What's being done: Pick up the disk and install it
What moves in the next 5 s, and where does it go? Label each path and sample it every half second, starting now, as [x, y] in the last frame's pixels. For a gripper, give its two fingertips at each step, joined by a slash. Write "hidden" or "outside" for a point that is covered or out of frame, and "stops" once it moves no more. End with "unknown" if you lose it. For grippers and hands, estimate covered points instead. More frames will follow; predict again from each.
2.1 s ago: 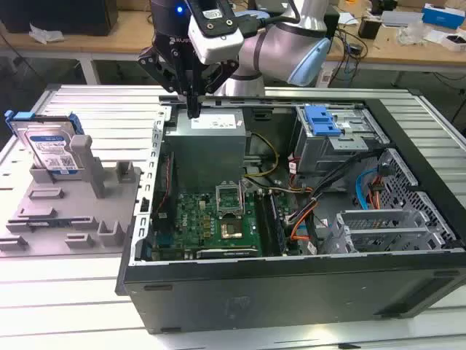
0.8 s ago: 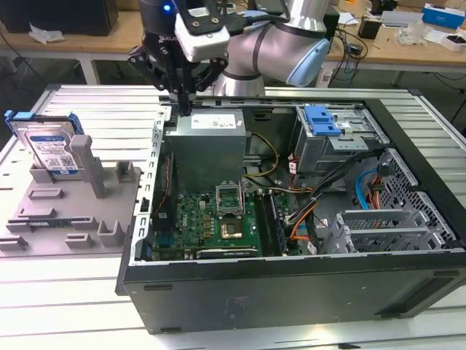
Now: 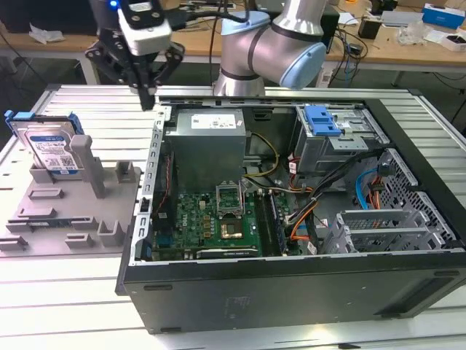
gripper: [148, 125]/[147, 125] [129, 124]/[128, 124] [111, 122]/[111, 122] [95, 120]/[95, 121] [79, 119]/[79, 119] [62, 118]/[61, 118] stops

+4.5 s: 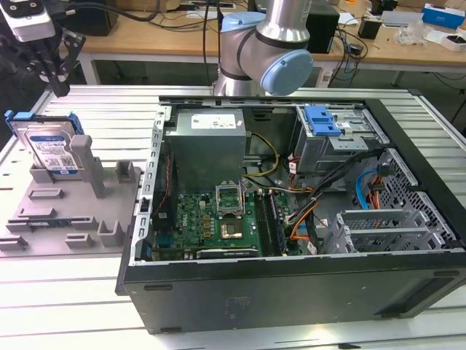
gripper: [62, 118]/[61, 118] [62, 119]/[61, 119] [62, 120]/[61, 120] [70, 116]/[50, 123] [72, 114]/[46, 125] [71, 114]/[46, 126] [70, 114]/[46, 127] [69, 114]/[47, 128] [67, 115]/[47, 130] stops

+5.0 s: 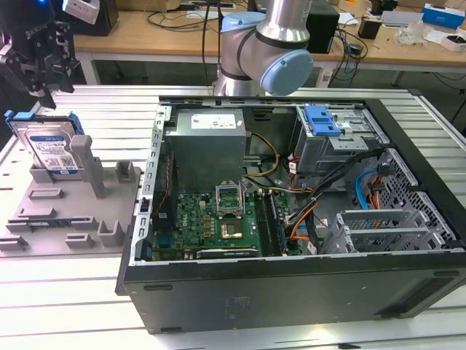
gripper: [65, 116]/[50, 132] [64, 116]/[52, 132] [63, 116]/[52, 132] [67, 114]/[56, 131] [63, 115]/[53, 131] [52, 117]/[43, 133] [42, 118]/[32, 134] [35, 121]/[25, 137] [33, 124]/[23, 140] stops

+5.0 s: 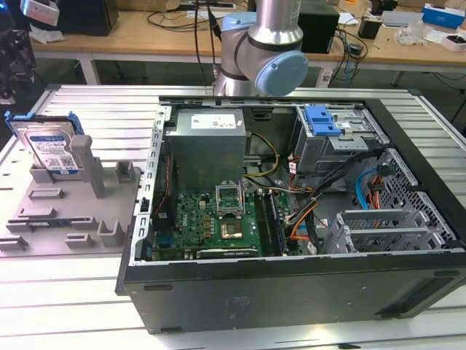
gripper: [32, 125]/[22, 142] [33, 129]/[24, 146] [33, 131]/[24, 148] [34, 134]/[24, 151] [34, 137]/[25, 153] [34, 139]/[25, 155] [35, 140]/[26, 157] [36, 142]/[27, 158] [37, 143]/[28, 160] [38, 145]/[29, 161] [38, 150]/[32, 161]

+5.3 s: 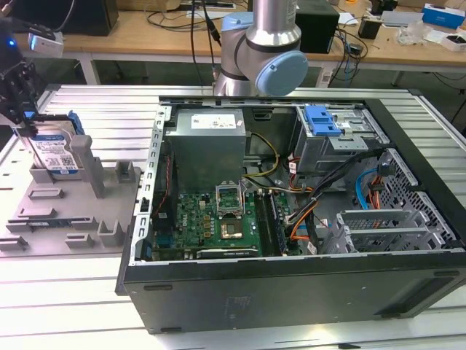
hard disk in blue caddy: [53, 147] [53, 147] [53, 147] [53, 146] [52, 145] [52, 144] [49, 137] [43, 123] [37, 109] [30, 95] [24, 82]
gripper: [38, 150]/[33, 161] [39, 151]/[33, 162] [39, 152]/[33, 163] [39, 153]/[33, 163] [39, 153]/[33, 163] [39, 153]/[33, 163] [32, 143]/[27, 153] [23, 129]/[17, 140] [15, 116]/[8, 126] [5, 101]/outside outside

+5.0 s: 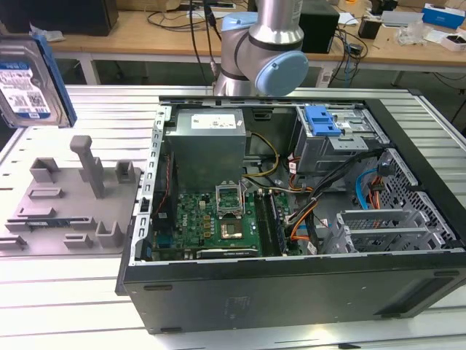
hard disk in blue caddy: [24, 82] [14, 62] [7, 46] [4, 42] [7, 43] [16, 49] [26, 53] [37, 57] [55, 61] [78, 65] [100, 68]
gripper: outside outside outside outside outside outside outside [7, 59]/outside [21, 61]/[12, 71] [39, 63]/[32, 73] [56, 64]/[49, 75]

